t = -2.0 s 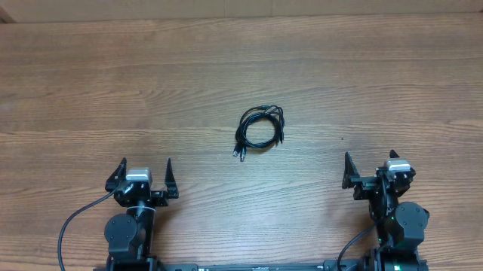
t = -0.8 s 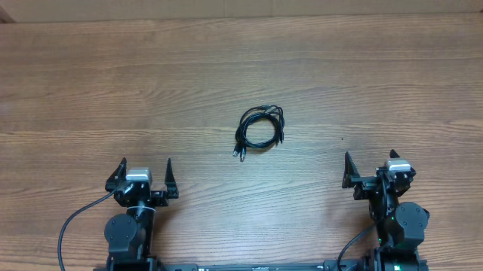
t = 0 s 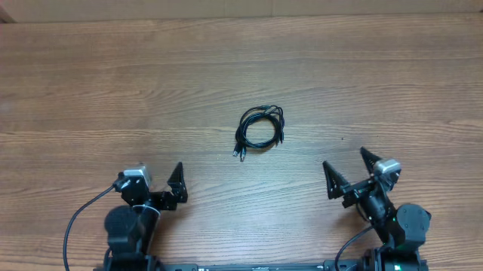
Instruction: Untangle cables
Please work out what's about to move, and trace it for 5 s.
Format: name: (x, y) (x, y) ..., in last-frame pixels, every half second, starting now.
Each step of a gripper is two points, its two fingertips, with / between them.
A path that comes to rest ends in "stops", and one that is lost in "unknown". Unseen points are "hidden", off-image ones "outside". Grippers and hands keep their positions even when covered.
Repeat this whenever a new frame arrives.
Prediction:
black cable 1: (260, 129) (260, 129) (260, 129) (260, 129) (260, 129) (260, 129) (260, 129) (261, 125) (239, 115) (289, 108) (237, 74)
black cable 2: (260, 131) (260, 131) (260, 131) (260, 131) (260, 131) (260, 131) (260, 131) (261, 127) (236, 121) (294, 123) (229, 83)
black cable 3: (260, 131) (260, 131) (260, 131) (260, 131) (260, 131) (260, 131) (260, 131) (261, 127) (236, 121) (294, 123) (229, 83)
robot's left gripper: (143, 166)/(179, 165) (130, 139)/(172, 139) (176, 76)/(218, 87) (199, 102)/(237, 104) (219, 124)/(250, 122) (235, 112)/(259, 114) (240, 113)/(258, 116) (246, 119)/(246, 119) (244, 80)/(244, 80) (277, 59)/(277, 59) (261, 19)/(261, 19)
robot's right gripper: (326, 162)/(359, 150) (343, 122)/(380, 107) (343, 91)/(381, 77) (346, 104)/(384, 98) (340, 109)/(376, 108) (339, 109)/(375, 108) (339, 111)/(375, 110) (339, 111)/(375, 111) (339, 107)/(374, 106) (327, 101)/(354, 90) (267, 133)/(289, 105)

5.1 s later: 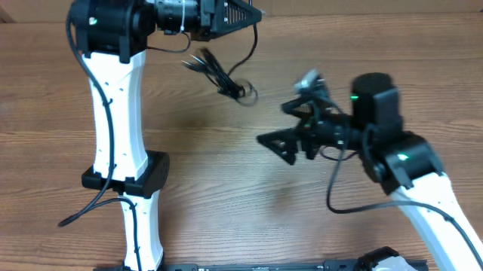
black cable 1: (229, 69) (251, 67) (249, 66) (236, 65) (207, 82) (210, 80) (214, 75) (214, 77) (212, 76) (207, 78) (203, 79)
black cable 2: (220, 77) (250, 75) (253, 74) (241, 74) (205, 92) (208, 90) (214, 85) (214, 86) (212, 84) (207, 86) (202, 86)
black cable 3: (220, 77) (250, 75) (253, 74) (241, 74) (205, 92) (208, 90) (214, 85) (214, 86) (212, 84) (207, 86) (202, 86)
robot's left gripper: (260, 15)/(261, 15) (246, 0)/(246, 0) outside outside outside outside outside outside outside outside outside
robot's right gripper: (259, 137)/(280, 108) (246, 111)/(270, 95) (247, 96)/(270, 84) (247, 95)/(270, 83) (242, 90)/(265, 78) (244, 78)/(267, 79) (247, 79)/(265, 82) (250, 81)/(261, 84) (249, 84)/(259, 87) (241, 90)/(250, 93) (235, 96)/(244, 98)

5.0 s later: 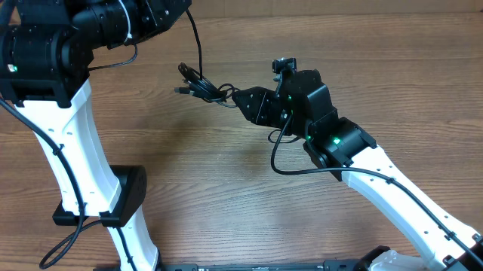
black cable 1: (203, 79) (201, 78) (244, 119) (263, 172) (261, 172) (261, 172) (261, 172) (261, 172) (261, 172) (262, 173) (247, 101)
black cable 2: (202, 87) (199, 85) (243, 123) (263, 170) (263, 170) (263, 170) (263, 170) (263, 170) (263, 171) (263, 172) (248, 98)
black cable 3: (202, 87) (199, 85) (243, 123) (263, 170) (263, 170) (263, 170) (263, 170) (263, 170) (263, 171) (263, 172) (248, 98)
robot's left gripper: outside (188, 3)/(188, 3) (183, 8)/(186, 7) (208, 19)/(246, 38) (206, 33)/(248, 48) outside (139, 17)/(192, 28) (197, 108)/(231, 123) (230, 124)/(255, 137) (252, 149)/(252, 149) (252, 85)/(252, 85)
robot's right gripper: (235, 96)/(244, 98) (229, 105)/(229, 105) (242, 83)/(242, 83) (284, 75)/(284, 75) (305, 71)/(353, 71) (351, 58)/(402, 59) (343, 63)/(395, 64) (335, 78)/(386, 77) (337, 87)/(375, 86) (337, 90)/(375, 89) (332, 89)/(368, 88)

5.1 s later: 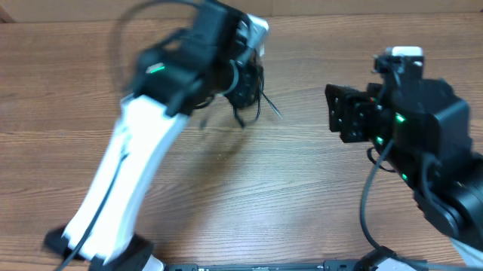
black cable 1: (244, 92) (239, 91) (233, 99) (231, 96) (206, 100) (213, 96) (255, 81) (312, 64) (282, 91) (322, 144) (328, 149)
black cable 2: (246, 88) (243, 84) (238, 87) (236, 82) (209, 85) (214, 83) (255, 75) (312, 62) (276, 85) (312, 142) (321, 144)
black cable 3: (246, 88) (243, 84) (238, 87) (236, 82) (209, 85) (214, 83) (255, 75) (312, 62) (276, 85) (312, 142) (321, 144)
robot's left gripper: (248, 72)/(248, 72) (242, 61)/(242, 61) (239, 49)/(239, 49) (228, 44)/(229, 44) (202, 42)/(202, 42) (197, 47)/(197, 47) (192, 67)/(192, 67) (128, 119)/(128, 119) (157, 80)/(157, 80) (153, 80)/(159, 81) (152, 81)/(160, 83)
robot's right gripper: (328, 88)/(362, 87) (263, 79)/(306, 68) (232, 91)/(264, 68) (229, 84)/(262, 59) (226, 77)/(258, 55) (220, 79)/(244, 64) (250, 65)/(250, 65) (355, 47)/(355, 47) (311, 48)/(311, 48) (279, 71)/(314, 52) (313, 89)/(357, 87)

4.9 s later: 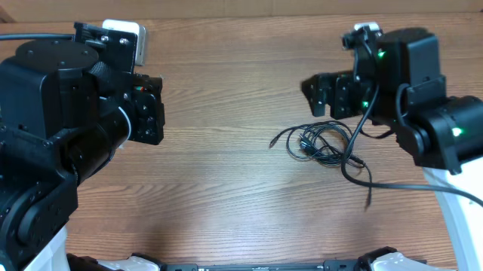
black cable 1: (328, 149) (328, 149) (328, 149) (328, 149) (325, 145) (314, 122) (310, 87) (306, 53) (331, 135) (309, 102) (334, 124)
black cable 2: (321, 144) (321, 144) (321, 144) (321, 144) (318, 140) (306, 120) (302, 87) (299, 54) (325, 152) (297, 106) (325, 138)
black cable 3: (321, 144) (321, 144) (321, 144) (321, 144) (318, 140) (306, 120) (302, 87) (299, 54) (325, 152) (297, 106) (325, 138)
robot's left gripper: (152, 81)/(160, 83) (152, 86)/(160, 87) (152, 86)/(160, 87) (156, 89)/(162, 90) (156, 89)/(162, 90) (156, 88)/(162, 90) (157, 89)/(161, 89) (159, 88)/(163, 88) (218, 72)/(253, 104) (257, 77)/(274, 109) (304, 97)/(307, 125)
robot's right gripper: (305, 85)/(348, 79) (329, 133)/(360, 159) (336, 146)/(343, 175) (361, 147)/(361, 172) (355, 169)/(355, 169) (337, 76)/(337, 76) (341, 84)/(341, 84) (331, 32)/(332, 32) (329, 43)/(329, 43) (340, 51)/(340, 51) (349, 60)/(349, 60)

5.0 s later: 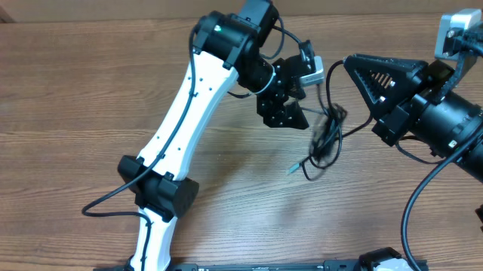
black cable 1: (334, 124) (321, 117) (398, 107) (444, 102) hidden hidden hidden hidden hidden hidden hidden
black cable 2: (325, 138) (309, 123) (291, 115) (247, 121) (168, 149) (186, 154) (254, 142) (275, 138) (273, 140) (270, 141) (269, 144)
black cable 3: (325, 138) (309, 123) (291, 115) (233, 123) (118, 157) (154, 148) (254, 124) (283, 119) (281, 120) (280, 122) (280, 117)
robot's left gripper: (304, 97)/(307, 125) (295, 111)/(295, 111) (127, 63)/(127, 63) (86, 76)/(86, 76) (45, 83)/(45, 83) (146, 30)/(146, 30) (250, 9)/(281, 21) (139, 17)/(208, 29) (123, 37)/(191, 46) (121, 44)/(189, 53) (121, 49)/(188, 59)
robot's right gripper: (349, 60)/(349, 60) (356, 64)/(356, 64) (440, 28)/(440, 28) outside outside (380, 29)/(380, 29) (366, 49)/(385, 52) (313, 80)/(347, 78) (285, 151)/(308, 142) (284, 146)/(302, 135) (286, 157)/(286, 157)

